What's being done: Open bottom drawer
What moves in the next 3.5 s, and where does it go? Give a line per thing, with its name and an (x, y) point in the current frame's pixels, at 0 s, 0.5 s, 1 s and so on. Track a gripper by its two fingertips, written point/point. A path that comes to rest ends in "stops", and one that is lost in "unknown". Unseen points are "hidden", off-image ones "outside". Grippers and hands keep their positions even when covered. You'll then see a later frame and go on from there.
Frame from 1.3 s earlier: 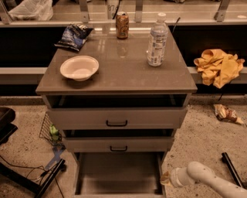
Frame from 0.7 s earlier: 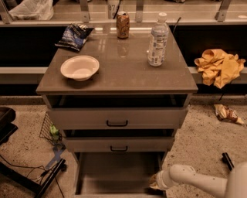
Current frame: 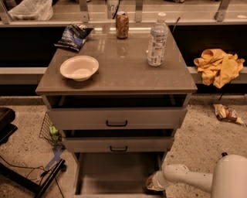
white gripper with yellow fingers: (147, 181)/(147, 188) (149, 186)/(148, 192) (149, 192)/(148, 196) (150, 194)/(150, 196) (153, 196)/(152, 196) (153, 196)/(153, 196) (153, 196)/(153, 196) (148, 191)/(151, 196)

